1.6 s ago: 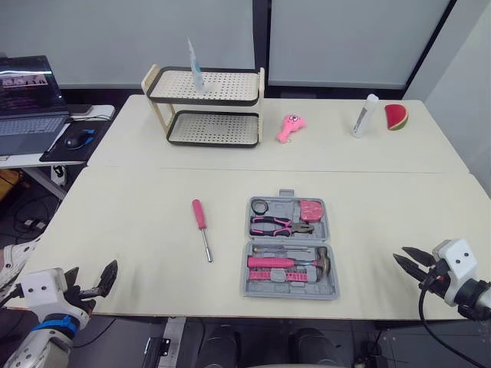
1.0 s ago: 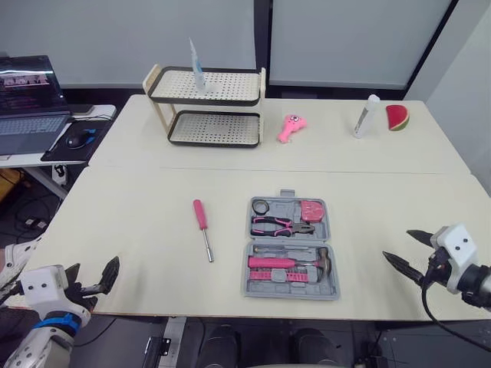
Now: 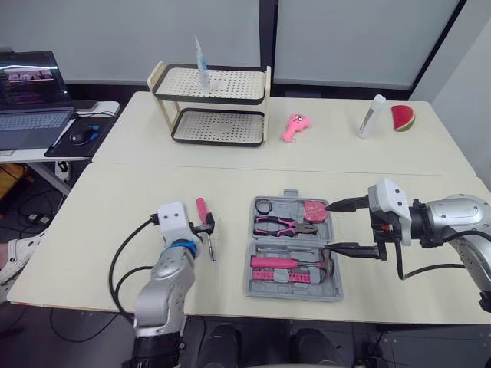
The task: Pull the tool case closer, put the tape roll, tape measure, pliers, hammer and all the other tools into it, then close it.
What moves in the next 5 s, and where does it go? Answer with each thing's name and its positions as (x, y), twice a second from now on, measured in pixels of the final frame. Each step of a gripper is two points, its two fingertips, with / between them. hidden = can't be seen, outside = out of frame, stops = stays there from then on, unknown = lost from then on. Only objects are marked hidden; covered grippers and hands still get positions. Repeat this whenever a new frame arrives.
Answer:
pink-handled screwdriver: (206, 225) (203, 225) (199, 228) (196, 243) (199, 257) (203, 260) stops
left gripper: (183, 217)/(210, 212) (188, 218)/(206, 215) (192, 222)/(203, 220) (192, 235)/(203, 235) (197, 248)/(209, 249) (201, 249)/(214, 251) (191, 249)/(217, 251) (190, 223)/(213, 244) (184, 234)/(209, 234) (184, 251)/(210, 237) (193, 248)/(213, 245)
right gripper: (325, 209)/(324, 246) (324, 212)/(323, 250) (323, 215)/(323, 253) (322, 216)/(322, 254) (321, 216)/(321, 255) (321, 217)/(322, 255) (322, 218)/(323, 256) (322, 219)/(320, 259) (316, 228)/(313, 271) (311, 237)/(309, 282) (309, 241)/(307, 288)

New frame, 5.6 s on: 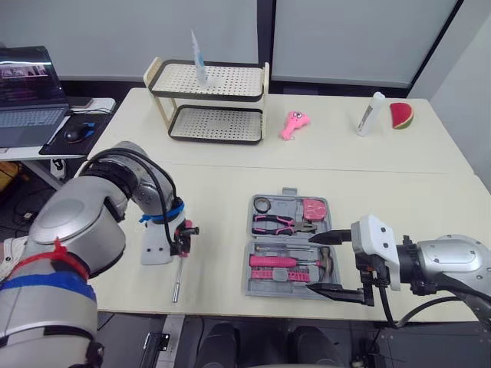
pink-handled screwdriver: (183, 254) (189, 239) (191, 238) (187, 243) (183, 245) (195, 235) (200, 232) (200, 234) (197, 236) (195, 238) (227, 255)
left gripper: (180, 245)/(189, 245) (185, 233)/(195, 232) (187, 238)/(197, 232) (184, 241)/(192, 241) (183, 238)/(189, 247) (193, 229)/(201, 234) (181, 223)/(201, 231) (175, 223)/(199, 233) (184, 226)/(201, 233) (193, 228)/(204, 234) (229, 247)/(236, 255)
right gripper: (308, 240)/(305, 286) (302, 238)/(300, 282) (300, 238)/(296, 279) (298, 235)/(294, 275) (294, 229)/(289, 270) (286, 225)/(280, 264) (284, 225)/(277, 264) (284, 226)/(277, 266) (284, 225)/(276, 265) (283, 224)/(275, 264) (306, 234)/(301, 276)

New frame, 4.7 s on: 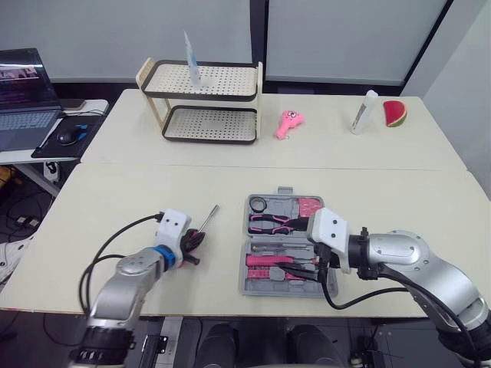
pink-handled screwdriver: (194, 238) (248, 265) (284, 281) (287, 285) stops
left gripper: (196, 229)/(205, 234) (251, 259)/(256, 268) (287, 277)/(291, 288) (294, 281)/(297, 291) (295, 274)/(297, 298) (296, 265)/(300, 300) (286, 275)/(287, 286) (280, 269)/(280, 273) (277, 258)/(277, 261) (242, 229)/(242, 232) (251, 235)/(251, 238)
right gripper: (283, 224)/(275, 264) (322, 242)/(318, 285) (347, 254)/(345, 298) (348, 255)/(345, 299) (348, 257)/(345, 300) (347, 256)/(343, 299) (345, 252)/(340, 294) (344, 245)/(339, 286) (344, 237)/(338, 277) (350, 233)/(346, 245) (336, 241)/(335, 243)

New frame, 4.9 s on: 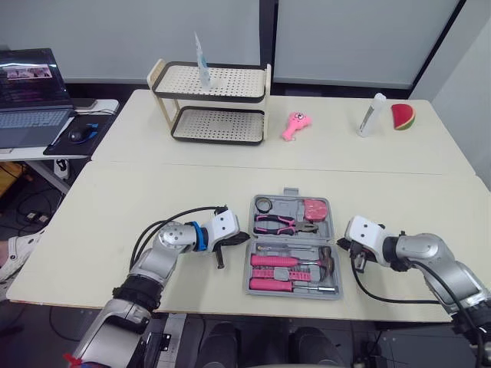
pink-handled screwdriver: (285, 286) (285, 287) (284, 299) (284, 306) stops
grey plastic tool case: (293, 248) (292, 248) (292, 258) (293, 264) stops
left gripper: (250, 235)/(250, 238) (255, 237)/(255, 240) (255, 245)/(255, 248) (256, 249)/(256, 252) (257, 250)/(257, 253) (257, 250)/(257, 252) (260, 257)/(259, 260) (268, 276)/(267, 280) (283, 288)/(282, 291) stops
right gripper: (338, 241)/(337, 243) (331, 241)/(330, 243) (328, 250)/(327, 252) (330, 256)/(329, 258) (331, 256)/(330, 259) (331, 255)/(330, 257) (339, 255)/(339, 257) (356, 256)/(356, 259) (354, 258)/(354, 261) (355, 240)/(350, 244) (343, 220)/(336, 225)

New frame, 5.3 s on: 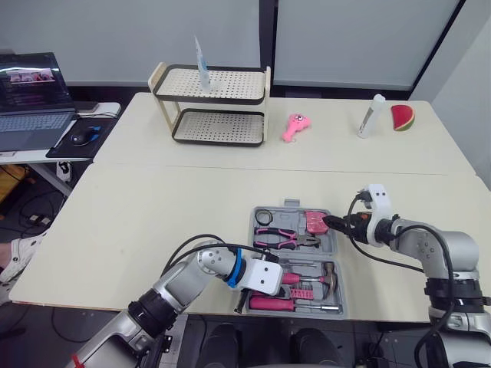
grey plastic tool case: (295, 263) (293, 263) (288, 262) (285, 259) (286, 262) (291, 277) (293, 286) stops
left gripper: (285, 291)/(285, 294) (284, 291)/(283, 294) (280, 292)/(279, 295) (278, 293)/(277, 296) (269, 293)/(268, 296) (227, 292)/(227, 295) (215, 288)/(215, 291) (241, 279)/(241, 283) (245, 276)/(245, 279) (245, 273)/(245, 277) (203, 257)/(203, 260)
right gripper: (327, 215)/(322, 219) (316, 214)/(311, 218) (310, 211)/(302, 213) (314, 204)/(299, 210) (317, 205)/(303, 227) (339, 240)/(339, 276) (350, 263)/(357, 298) (343, 273)/(346, 287) (342, 278)/(343, 284) (342, 278)/(342, 282) (368, 266)/(369, 269)

